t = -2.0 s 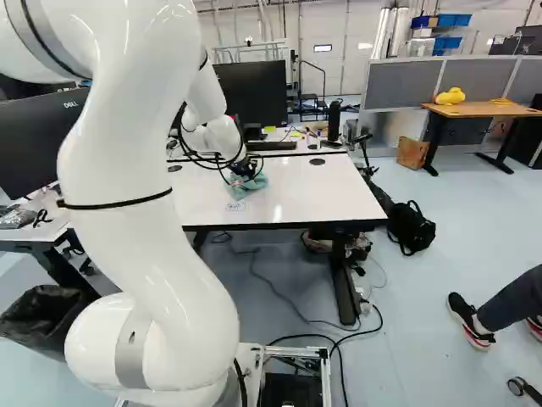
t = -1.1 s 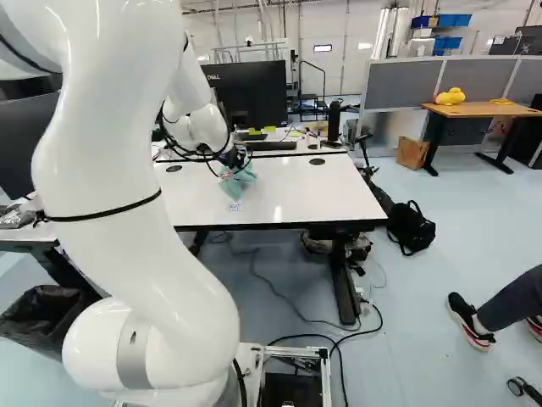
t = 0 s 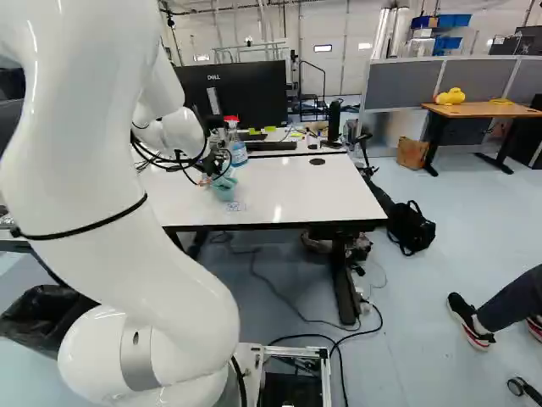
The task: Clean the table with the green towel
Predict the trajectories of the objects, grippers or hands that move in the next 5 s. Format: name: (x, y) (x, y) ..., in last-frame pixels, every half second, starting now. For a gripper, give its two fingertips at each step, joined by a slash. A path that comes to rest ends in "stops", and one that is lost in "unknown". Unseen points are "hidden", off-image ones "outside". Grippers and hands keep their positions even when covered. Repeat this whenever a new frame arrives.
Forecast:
green towel: (223, 184) (222, 184) (218, 185) (213, 188) (211, 192) (214, 193) (220, 193) (226, 193) (230, 194) (230, 196) (230, 200)
robot's right gripper: (219, 176)/(222, 176) (219, 176)/(222, 176) (215, 170)/(219, 170) (211, 173)/(215, 173) (210, 177)/(213, 177) (214, 178)/(217, 178) (222, 179)/(225, 179) (230, 180)/(234, 179) (234, 180)/(237, 180) (234, 184)/(237, 184) (234, 189)/(237, 189)

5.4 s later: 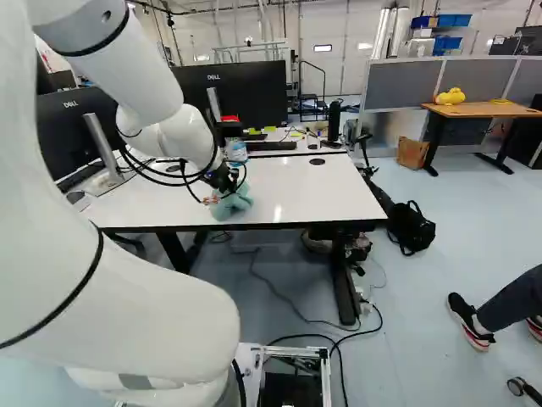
green towel: (230, 203) (230, 205) (230, 208) (230, 212) (231, 212) (232, 211) (233, 210) (238, 204) (230, 203) (224, 209) (228, 214)
robot's right gripper: (234, 194)/(237, 193) (233, 199)/(237, 199) (233, 204)/(236, 204) (233, 209)/(236, 209) (233, 211)/(236, 211) (233, 214)/(237, 213) (239, 210)/(242, 209) (246, 202)/(250, 202) (238, 199)/(241, 199) (232, 206)/(235, 205) (236, 212)/(240, 212)

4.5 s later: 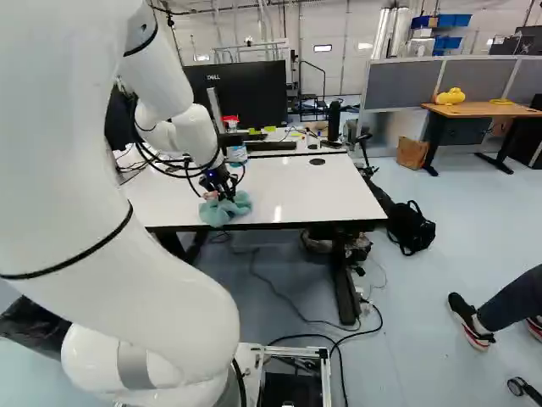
green towel: (224, 209) (228, 214) (240, 215) (247, 210) (249, 205) (242, 201) (234, 205) (228, 213) (222, 209) (214, 206) (207, 205)
robot's right gripper: (232, 206)/(235, 205) (236, 212)/(240, 212) (250, 212)/(254, 212) (260, 206)/(264, 206) (259, 198)/(262, 198) (248, 196)/(251, 196) (236, 200)/(240, 200) (232, 207)/(235, 206) (228, 202)/(232, 201) (215, 196)/(219, 196) (207, 196)/(210, 196)

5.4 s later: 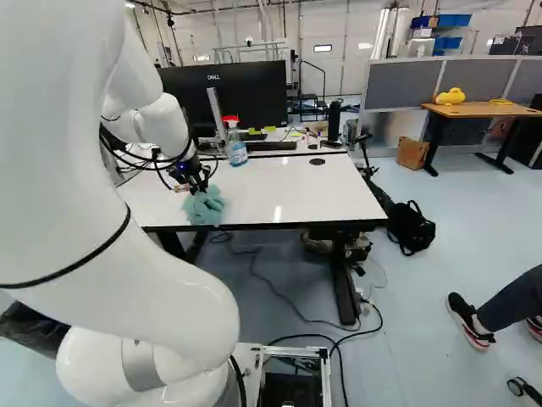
green towel: (204, 206) (201, 207) (200, 207) (205, 200) (215, 197) (228, 196) (232, 198) (233, 203) stops
robot's right gripper: (205, 197)/(208, 196) (201, 197)/(205, 197) (201, 196)/(204, 197) (206, 188)/(209, 189) (220, 185)/(223, 186) (233, 185)/(236, 186) (237, 188)/(240, 189) (238, 196)/(241, 197) (238, 198)/(241, 199) stops

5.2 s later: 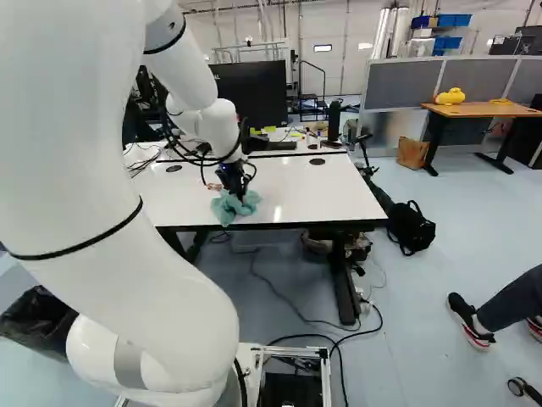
robot's right gripper: (241, 202)/(244, 203) (249, 197)/(252, 198) (241, 193)/(244, 194) (231, 198)/(234, 199) (230, 206)/(233, 207) (242, 205)/(246, 206) (249, 198)/(252, 199) (243, 193)/(246, 194) (233, 197)/(236, 197) (232, 204)/(235, 205) (234, 205)/(237, 206)

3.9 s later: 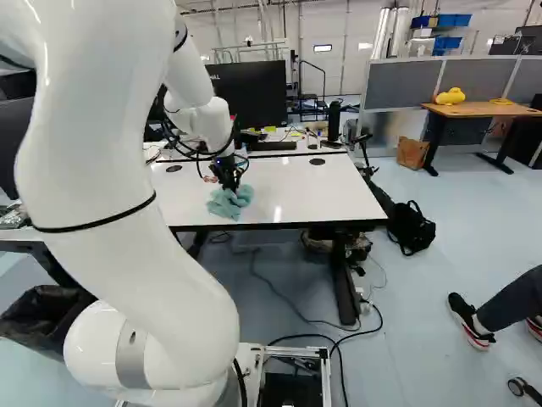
green towel: (230, 202) (229, 205) (227, 207) (223, 208) (214, 203) (202, 203) (192, 202) (191, 202) (193, 200) (204, 195) (218, 193)
robot's right gripper: (234, 195)/(237, 196) (231, 202)/(234, 203) (234, 206)/(238, 207) (227, 196)/(231, 197) (216, 194)/(219, 194) (203, 194)/(206, 194) (191, 194)/(195, 194) (191, 194)/(195, 194) (195, 188)/(199, 189) (209, 184)/(213, 185) (223, 182)/(226, 183)

